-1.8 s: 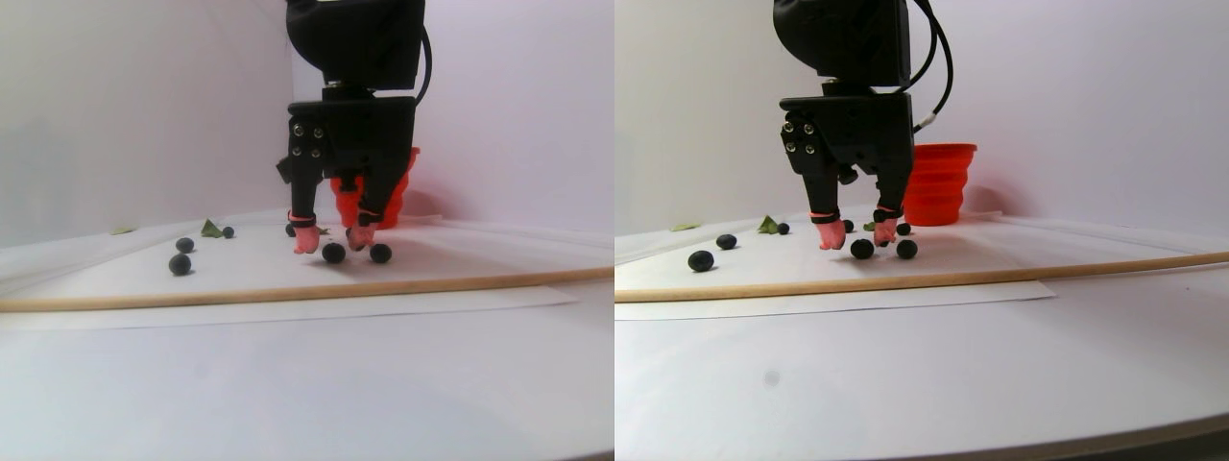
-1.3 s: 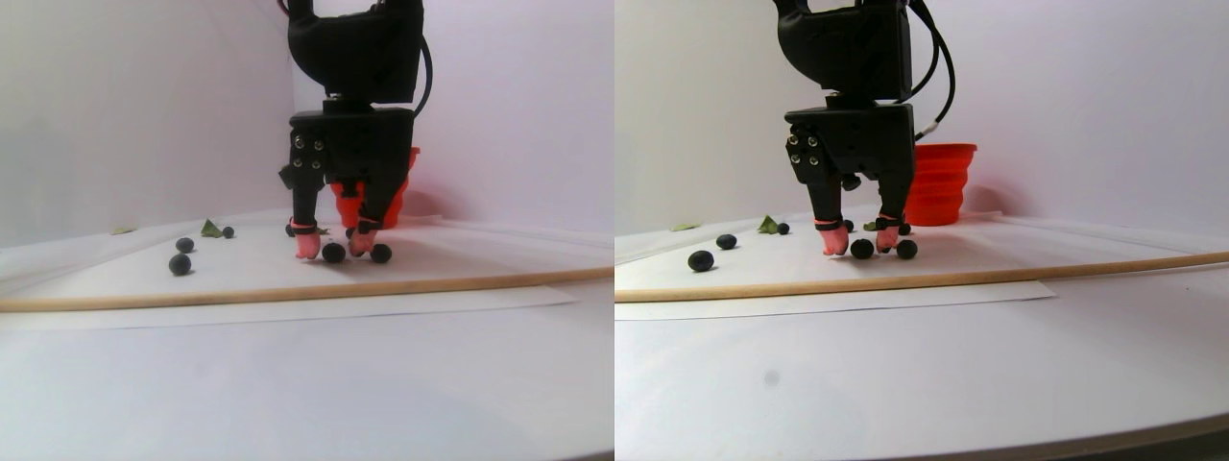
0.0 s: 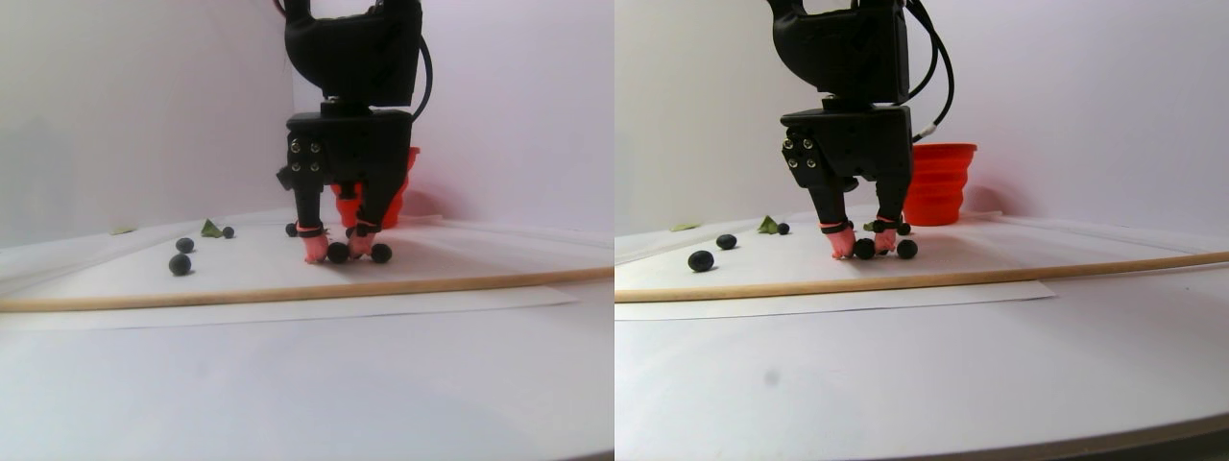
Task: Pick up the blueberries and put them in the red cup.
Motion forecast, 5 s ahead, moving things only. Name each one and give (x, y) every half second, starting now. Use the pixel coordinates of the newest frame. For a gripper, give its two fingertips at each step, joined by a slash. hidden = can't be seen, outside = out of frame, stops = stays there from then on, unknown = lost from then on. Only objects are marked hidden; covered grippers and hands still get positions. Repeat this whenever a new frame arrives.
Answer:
blueberry: (338, 252) (328, 227) (325, 191) (326, 166) (339, 140) (349, 132) (357, 129) (369, 129) hidden hidden hidden
black gripper with pink fingertips: (319, 259)/(357, 254) (309, 232)/(350, 229) (306, 197)/(345, 193) (308, 172)/(344, 166) (323, 146)/(354, 140) (334, 138)/(364, 132) (344, 134)/(373, 129) (355, 134)/(382, 129) (357, 134)/(388, 129) stops

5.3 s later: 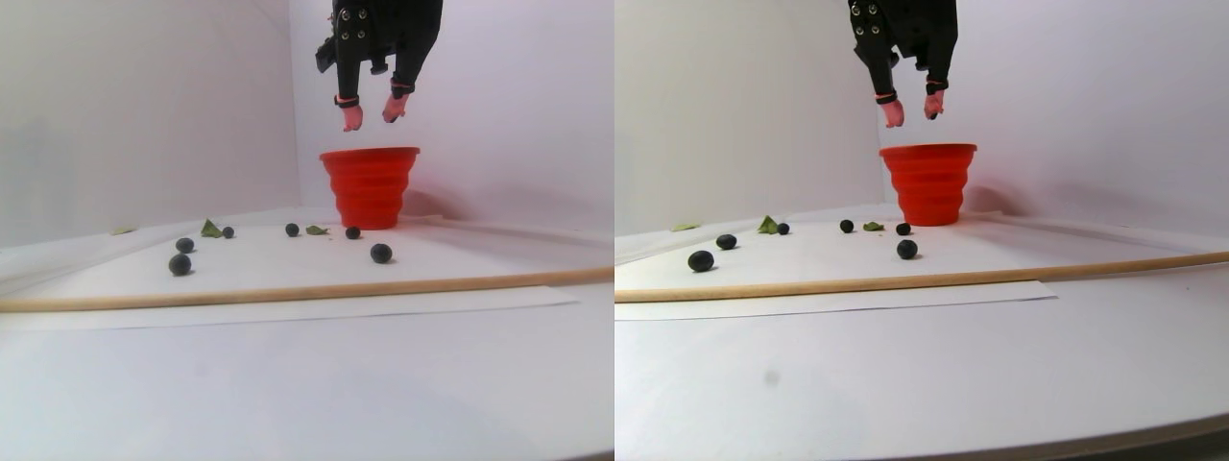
black gripper with pink fingertips: (353, 127)/(392, 121) (358, 146)/(398, 139) (357, 160)/(402, 153) (355, 177)/(403, 171) (354, 202)/(404, 197) (356, 221)/(407, 216) (358, 236)/(408, 230) (357, 248)/(406, 243) (354, 257)/(405, 253) stops

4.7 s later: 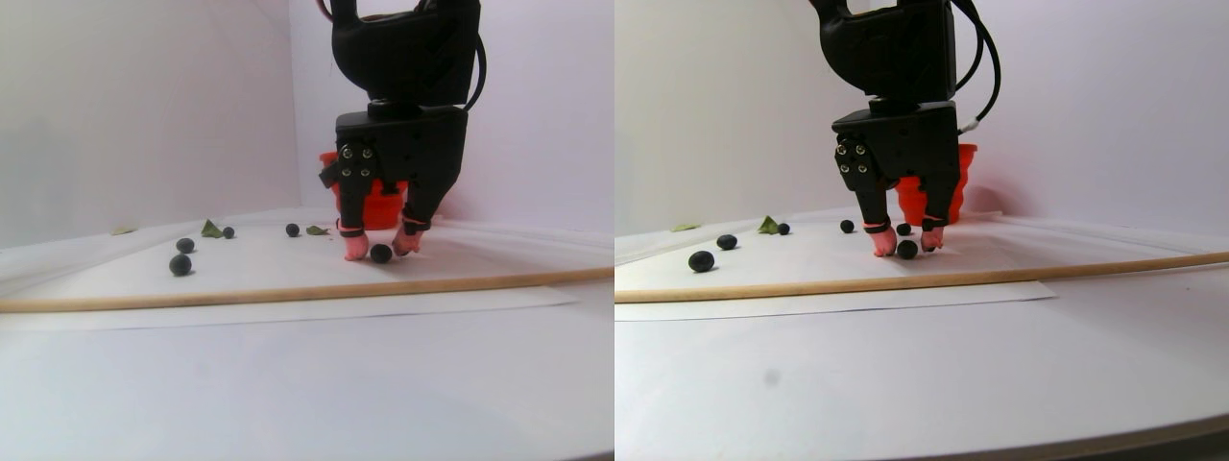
blueberry: (380, 254) (380, 254) (380, 254) (380, 254) (378, 242) (373, 225) (361, 191) (358, 167) (356, 143) (352, 115) (355, 114)
black gripper with pink fingertips: (357, 257)/(405, 254) (357, 257)/(405, 254) (359, 258)/(402, 254) (361, 259)/(399, 254) (359, 248)/(398, 243) (354, 231)/(394, 227) (342, 197)/(379, 191) (341, 173)/(375, 167) (340, 149)/(371, 143) (337, 121)/(366, 115) (341, 120)/(366, 114)

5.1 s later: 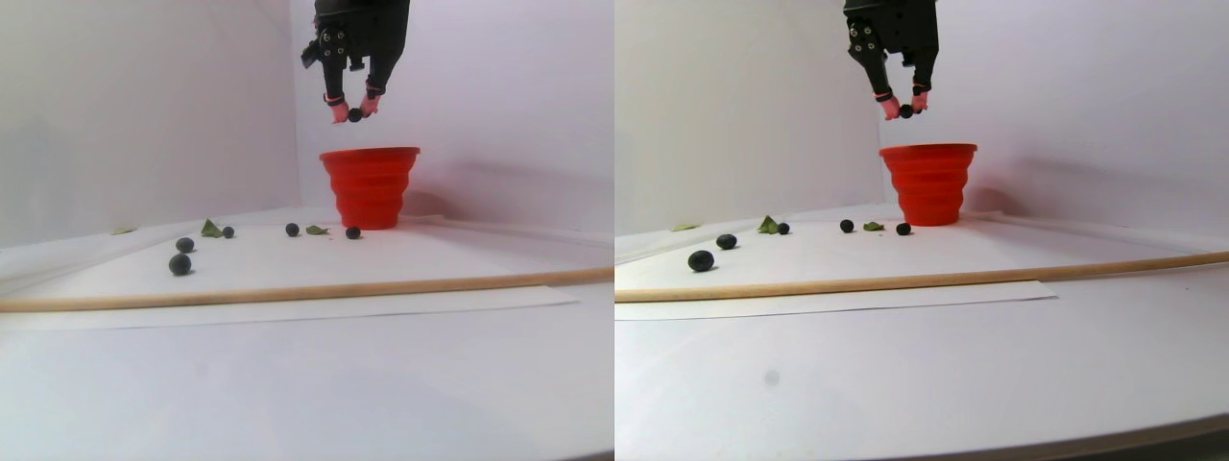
black gripper with pink fingertips: (342, 121)/(367, 115) (345, 130)/(373, 124) (344, 135)/(375, 129) (326, 129)/(357, 123) (304, 130)/(339, 125) (288, 138)/(324, 133) (277, 153)/(314, 149) (273, 181)/(310, 177) (273, 203)/(309, 199) (274, 215)/(309, 211) (275, 225)/(310, 221)

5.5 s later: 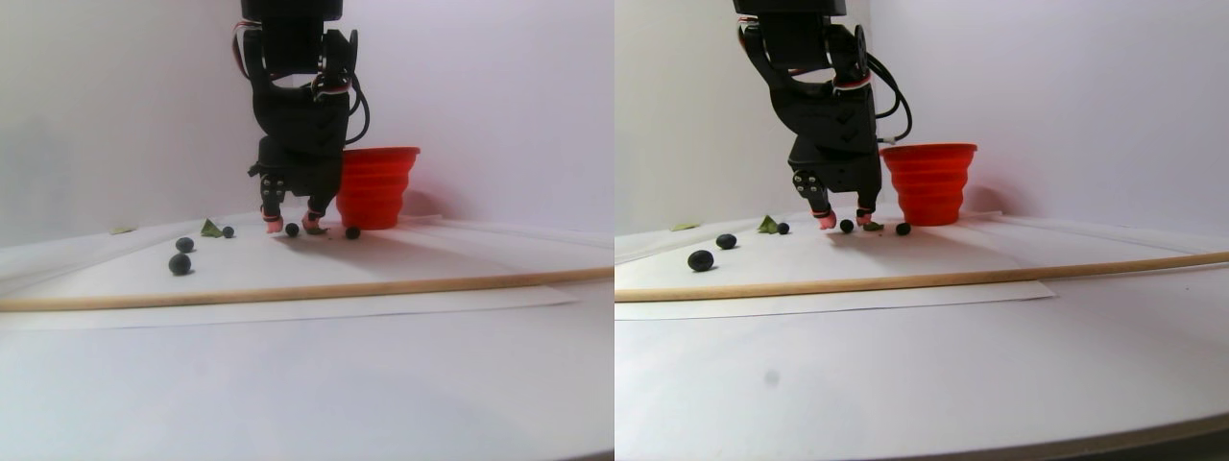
blueberry: (292, 230) (292, 230) (292, 230) (290, 230) (290, 222) (290, 213) (290, 201) (291, 176) (292, 152) (300, 138) (311, 133)
black gripper with pink fingertips: (275, 234)/(311, 230) (275, 236)/(313, 232) (275, 236)/(311, 232) (278, 236)/(305, 230) (278, 227)/(305, 222) (277, 218)/(305, 214) (277, 206)/(305, 203) (277, 182)/(306, 178) (277, 158)/(307, 154) (286, 144)/(315, 140) (298, 138)/(325, 134)

